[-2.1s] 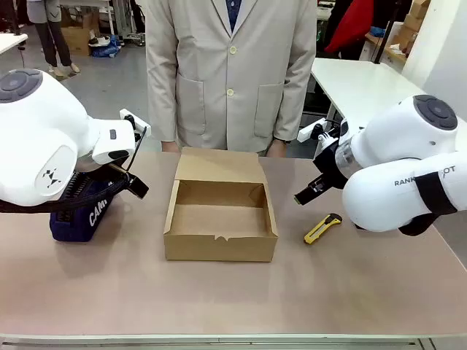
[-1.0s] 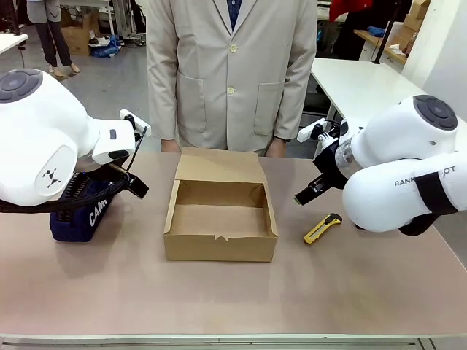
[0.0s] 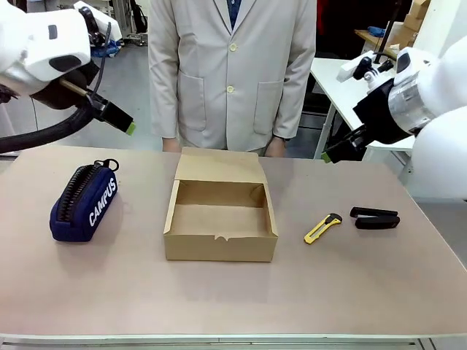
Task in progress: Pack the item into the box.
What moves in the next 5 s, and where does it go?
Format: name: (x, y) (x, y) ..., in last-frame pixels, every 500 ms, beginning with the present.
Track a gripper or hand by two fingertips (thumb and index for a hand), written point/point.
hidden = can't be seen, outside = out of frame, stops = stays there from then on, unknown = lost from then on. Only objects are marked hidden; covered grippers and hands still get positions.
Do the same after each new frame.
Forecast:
hand on the left: (180, 161)/(174, 172) (181, 161)/(175, 172) (170, 153)/(157, 166) (151, 139)/(127, 155) (139, 131)/(109, 148) (140, 131)/(108, 147) (140, 130)/(108, 147) (140, 130)/(109, 147) (142, 130)/(110, 147) (143, 131)/(113, 147) (143, 131)/(114, 148)
robot's left gripper: (130, 129)/(97, 111) outside outside outside outside outside (41, 135)/outside (43, 135)/(1, 135) (69, 158)/(33, 157) (87, 174)/(53, 174) (92, 186)/(58, 185)
robot's right gripper: (353, 139)/(326, 157) (458, 145)/(455, 126) outside outside stops

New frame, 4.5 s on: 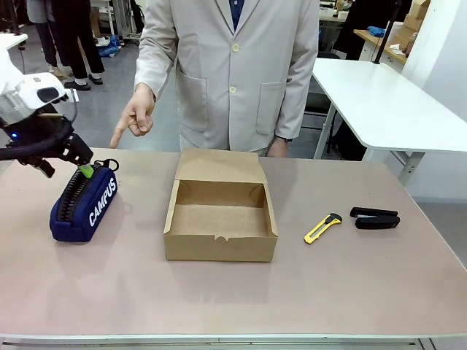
navy CAMPUS pencil case: (85, 202) (85, 202) (86, 202) (86, 202) (85, 202) (76, 201) (65, 200) (56, 198) (50, 197) (82, 187) (173, 182)
hand on the left: (143, 131)/(113, 147) (143, 131)/(114, 148) (143, 132)/(114, 149) (143, 133)/(115, 149) (144, 132)/(115, 149) (148, 130)/(126, 146) (153, 127)/(139, 142) (159, 139)/(150, 151) (166, 160)/(159, 171) (157, 162)/(151, 173) (156, 163)/(149, 174)
hand on the right: (266, 163)/(271, 174) (267, 164)/(272, 175) (268, 164)/(272, 175) (269, 164)/(273, 175) (270, 165)/(274, 176) (270, 165)/(275, 176) (271, 165)/(275, 176) (264, 162)/(269, 173) (254, 158)/(259, 169) stops
robot's left gripper: (87, 174)/(53, 174) (92, 186)/(58, 185) (99, 192)/(66, 191) (92, 197)/(77, 196) (84, 197)/(80, 196) (82, 196)/(79, 195) (80, 192)/(77, 192) (35, 183)/(33, 181) (42, 188)/(43, 185) (45, 180)/(45, 177) (195, 175)/(194, 172)

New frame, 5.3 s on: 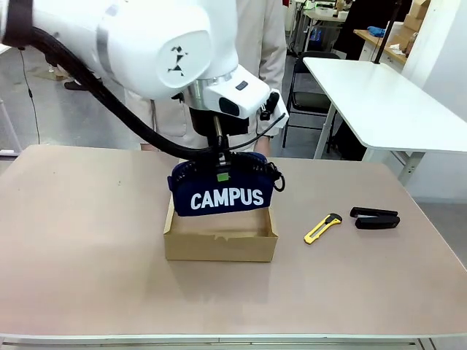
navy CAMPUS pencil case: (223, 184) (223, 195) (223, 205) (222, 213) (222, 217) stops
hand on the left: (158, 163)/(151, 174) (163, 163)/(157, 174) (169, 163)/(163, 174) (178, 162)/(171, 172) (183, 161)/(177, 172) (179, 161)/(173, 172) (176, 161)/(171, 172) (177, 161)/(171, 172) (179, 162)/(173, 173) stops
hand on the right: (252, 160)/(258, 171) (257, 160)/(262, 171) (261, 160)/(265, 171) (267, 163)/(272, 174) (270, 165)/(275, 176) (266, 165)/(270, 175) stops
robot's left gripper: (225, 177)/(224, 174) (223, 181)/(223, 179) (225, 194)/(225, 191) (221, 210)/(221, 208) (222, 213)/(221, 206) (224, 217)/(221, 196) (225, 211)/(222, 188) (228, 203)/(223, 179) (162, 123)/(148, 120) outside outside

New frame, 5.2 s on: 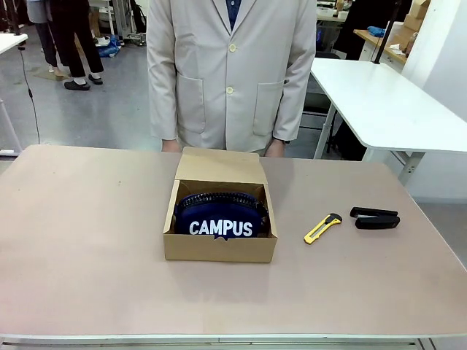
hand on the left: (180, 163)/(174, 174) (199, 95)/(194, 108) outside (218, 163)/(203, 180) (218, 157)/(202, 175) (216, 146)/(205, 162) (194, 146)/(190, 158) (182, 161)/(176, 172) stops
hand on the right: (263, 165)/(268, 176) (276, 97)/(278, 113) outside (225, 153)/(240, 177) (223, 149)/(239, 175) (228, 140)/(240, 163) (256, 146)/(260, 160) (267, 162)/(271, 173) stops
robot's left gripper: outside outside outside outside outside (92, 126)/(92, 154) (96, 126)/(94, 154) (148, 137)/(144, 163) (155, 142)/(149, 168) (171, 151)/(165, 175) (184, 153)/(180, 178)
robot's right gripper: outside outside outside outside outside (415, 132)/(418, 99) (394, 140)/(391, 110) (317, 184)/(311, 154) (310, 187)/(302, 157) (281, 184)/(274, 157) (267, 185)/(261, 159)

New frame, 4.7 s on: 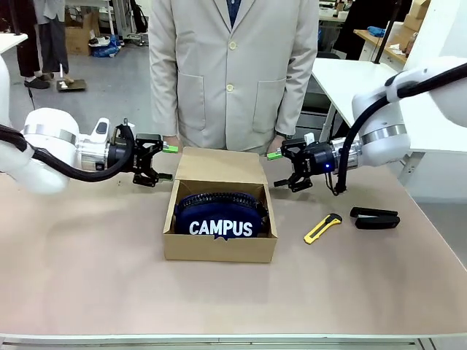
cardboard box with hinged lid: (220, 207) (220, 207) (220, 207) (220, 206) (221, 199) (221, 186) (222, 185) (222, 186) (223, 189) (223, 195) (223, 200)
hand on the right: (266, 161)/(270, 172) (267, 160)/(271, 171) (268, 160)/(273, 171) (270, 160)/(274, 171) (270, 160)/(274, 171) (264, 160)/(269, 171) (262, 160)/(267, 171) (265, 161)/(270, 172) (270, 164)/(274, 175) (272, 167)/(277, 178) (272, 169)/(276, 179)
robot's left gripper: (176, 152)/(171, 176) (187, 153)/(183, 178) (191, 160)/(189, 174) (192, 162)/(191, 172) (192, 156)/(191, 166) (191, 146)/(191, 155) (191, 145)/(190, 154) (191, 144)/(190, 152) (178, 137)/(181, 139) (182, 151)/(186, 151) (182, 157)/(185, 157)
robot's right gripper: (275, 185)/(268, 158) (264, 186)/(257, 159) (256, 182)/(253, 165) (254, 179)/(252, 167) (254, 176)/(252, 164) (259, 166)/(258, 154) (260, 167)/(259, 156) (259, 165)/(259, 154) (262, 156)/(263, 151) (265, 158)/(266, 158) (267, 163)/(268, 163)

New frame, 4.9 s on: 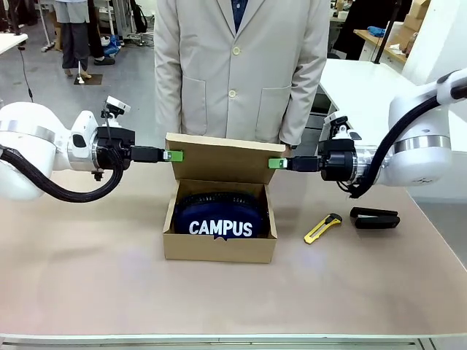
cardboard box with hinged lid: (223, 199) (224, 204) (226, 209) (225, 214) (225, 222) stops
hand on the left: outside outside (185, 164)/(179, 175) (182, 164)/(177, 175) (176, 163)/(170, 174) (173, 165)/(167, 176) (171, 166)/(165, 176) stops
hand on the right: (272, 168)/(277, 179) (272, 169)/(276, 180) (271, 169)/(276, 180) (269, 167)/(274, 178) (263, 166)/(268, 177) (260, 166)/(265, 177) (259, 165)/(263, 176) (258, 164)/(263, 175) (258, 162)/(263, 172) stops
robot's left gripper: (182, 157)/(184, 157) (183, 162)/(186, 161) (182, 172)/(187, 166) (180, 181)/(188, 168) (176, 190)/(188, 173) (154, 206)/(171, 183) (128, 186)/(141, 162) (169, 187)/(182, 162) (176, 217)/(186, 193) (178, 226)/(190, 202) (145, 197)/(160, 168)
robot's right gripper: (266, 164)/(268, 164) (267, 162)/(268, 162) (265, 169)/(267, 174) (265, 176)/(268, 186) (268, 178)/(274, 193) (287, 177)/(296, 195) (312, 162)/(318, 176) (274, 162)/(276, 174) (261, 190)/(262, 207) (262, 196)/(265, 218) (309, 157)/(316, 170)

